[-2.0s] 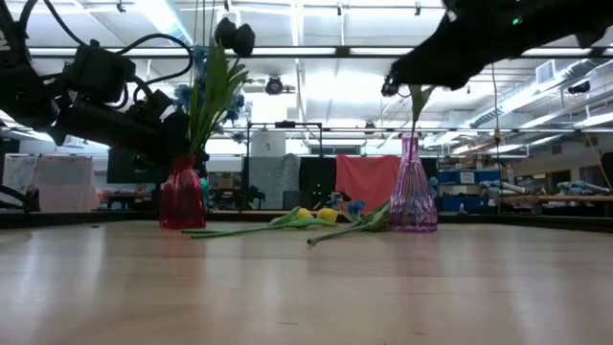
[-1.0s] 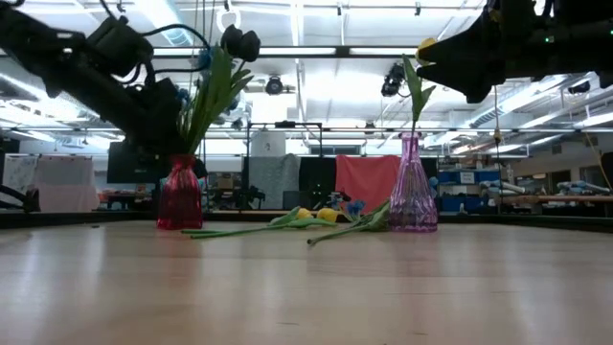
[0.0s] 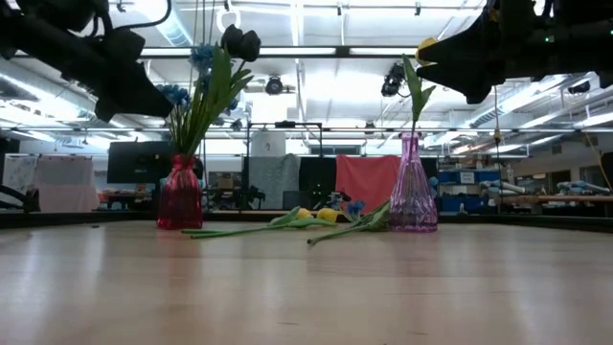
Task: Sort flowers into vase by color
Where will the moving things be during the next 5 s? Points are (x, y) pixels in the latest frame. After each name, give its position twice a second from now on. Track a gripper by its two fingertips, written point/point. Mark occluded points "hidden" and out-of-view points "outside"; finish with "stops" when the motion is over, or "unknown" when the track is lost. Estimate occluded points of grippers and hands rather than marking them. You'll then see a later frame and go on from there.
robot's left gripper: (168, 116)/(172, 110) (160, 86)/(155, 72) (162, 56)/(150, 38) (193, 89)/(181, 70) (252, 151)/(253, 142) (286, 191)/(297, 192) (293, 203)/(304, 205) (286, 228)/(294, 231) (293, 230)/(293, 230) (290, 202)/(296, 204) (279, 226)/(293, 232)
robot's right gripper: (417, 55)/(416, 73) (420, 48)/(415, 67) (421, 41)/(415, 62) (419, 51)/(412, 72) (417, 74)/(409, 96) (421, 46)/(410, 69) (424, 48)/(413, 70) stops

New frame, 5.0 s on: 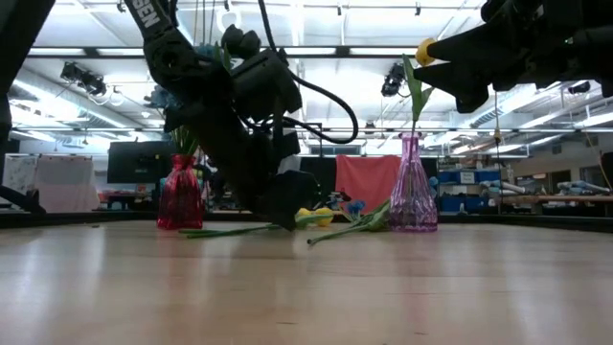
yellow tulip: (273, 226) (284, 225) (283, 206) (278, 228) (278, 228) (278, 228) (278, 228) (278, 227) (273, 180) (289, 111) (294, 50)
robot's left gripper: (279, 226)/(293, 232) (290, 237)/(291, 238) (288, 197)/(288, 197) (280, 156)/(280, 156) (276, 166)/(279, 165) (280, 208)/(297, 206) (285, 232)/(302, 234) (294, 235)/(299, 236) (286, 182)/(287, 182) (310, 101)/(311, 101) (323, 22)/(324, 22)
robot's right gripper: (426, 52)/(414, 74) (427, 50)/(414, 72) (427, 50)/(414, 72) (439, 22)/(420, 49) (427, 27)/(414, 55) (416, 41)/(404, 64) (412, 48)/(400, 72) (413, 47)/(400, 71) (416, 48)/(402, 72) (415, 34)/(401, 60) (415, 14)/(401, 44)

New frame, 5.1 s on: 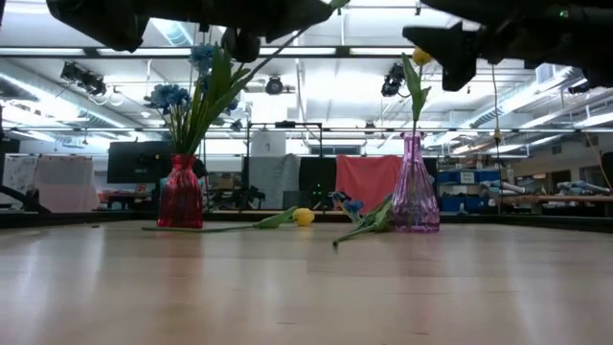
yellow tulip: (295, 38) (307, 0) (331, 15) (335, 14) (354, 25) (381, 29) (408, 33) (426, 20) (432, 17) (435, 15) (435, 43)
robot's left gripper: (329, 12)/(330, 11) outside outside outside outside (380, 0)/outside (377, 24)/(395, 11) (405, 105)/(425, 101) (392, 132)/(411, 129) (387, 137)/(415, 131) (405, 150)/(434, 145)
robot's right gripper: (419, 1)/(403, 33) outside outside outside outside outside outside outside outside outside outside

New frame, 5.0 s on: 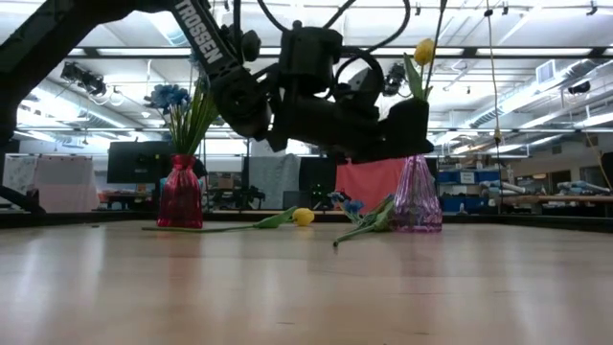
yellow tulip: (435, 43) (431, 54) (423, 70) (420, 71) (420, 78) (423, 88) (423, 102) stops
yellow tulip: (418, 120) (416, 120) (420, 119) (421, 118) (426, 116) stops
robot's left gripper: (405, 150)/(434, 145) (410, 142)/(426, 140) (415, 142)/(427, 140) (412, 135)/(434, 128) (424, 136)/(439, 131) (426, 137)/(441, 133) (427, 136)/(441, 132) (427, 135)/(441, 131) (427, 136)/(441, 132) (414, 134)/(435, 130) (349, 144)/(369, 144)
robot's right gripper: outside (417, 3)/(417, 4) (407, 23)/(407, 24) (402, 23)/(402, 25) (397, 28)/(398, 30) (404, 43)/(405, 45) (410, 85)/(411, 86) (412, 93)/(414, 96) (430, 76)/(435, 88) (464, 36)/(465, 53) (471, 43)/(471, 60)

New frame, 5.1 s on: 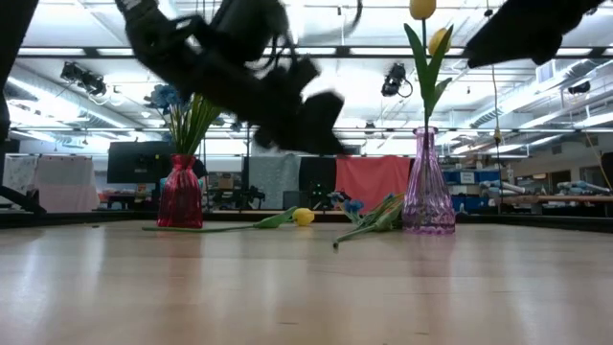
yellow tulip: (247, 225) (247, 225) (247, 225) (247, 225) (247, 225) (247, 225) (257, 225) (273, 195) (304, 109) (334, 33) (339, 10)
robot's left gripper: (336, 152)/(354, 151) (301, 173)/(316, 177) (294, 169)/(310, 171) (279, 184)/(298, 186) (261, 211)/(282, 216) (259, 228)/(278, 232) (272, 239)/(275, 239) (301, 189)/(302, 189) (318, 96)/(320, 96) outside outside
robot's right gripper: (469, 50)/(470, 65) (469, 80)/(471, 91) (462, 39)/(456, 55) (463, 44)/(454, 61) (469, 34)/(456, 53) (473, 25)/(457, 45) (473, 24)/(458, 45) (479, 18)/(461, 41) (480, 20)/(460, 44) outside/(430, 13) outside

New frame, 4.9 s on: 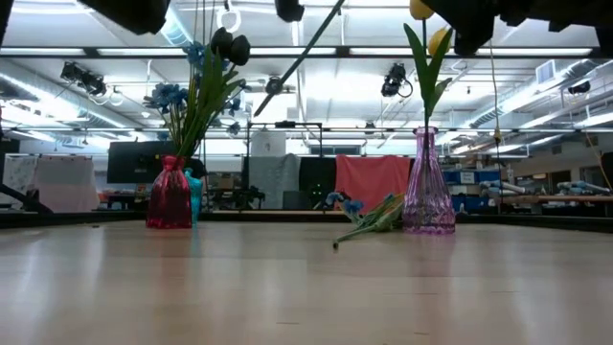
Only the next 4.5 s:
yellow tulip: (335, 10) (354, 11) (380, 19) (383, 18) (381, 13) (382, 13) (397, 16) (456, 15) (495, 10) (512, 10)
robot's left gripper: outside outside outside outside outside outside outside (396, 36)/(423, 16) (416, 144)/(448, 140) (405, 150)/(449, 148)
robot's right gripper: outside outside outside outside outside outside outside outside/(458, 0) outside outside

